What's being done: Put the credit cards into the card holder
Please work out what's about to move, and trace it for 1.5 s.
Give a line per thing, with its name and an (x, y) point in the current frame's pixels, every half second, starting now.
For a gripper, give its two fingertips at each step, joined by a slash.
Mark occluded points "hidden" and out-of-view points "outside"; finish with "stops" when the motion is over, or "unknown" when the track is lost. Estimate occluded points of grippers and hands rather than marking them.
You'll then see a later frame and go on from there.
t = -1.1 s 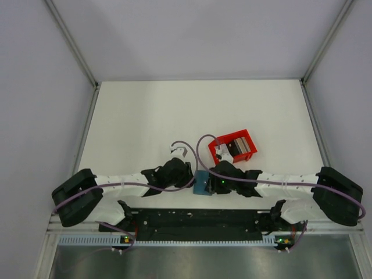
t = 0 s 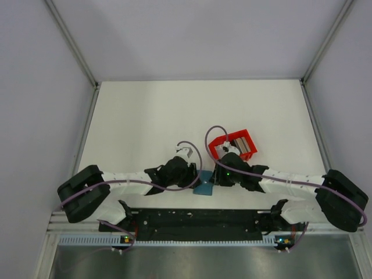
robot's left gripper: (193, 181)/(201, 182) (194, 181)/(201, 182) (191, 179)/(202, 180) (167, 169)/(185, 166)
robot's right gripper: (210, 180)/(215, 181) (208, 180)/(210, 180) (209, 176)/(213, 176) (221, 175)/(238, 177)

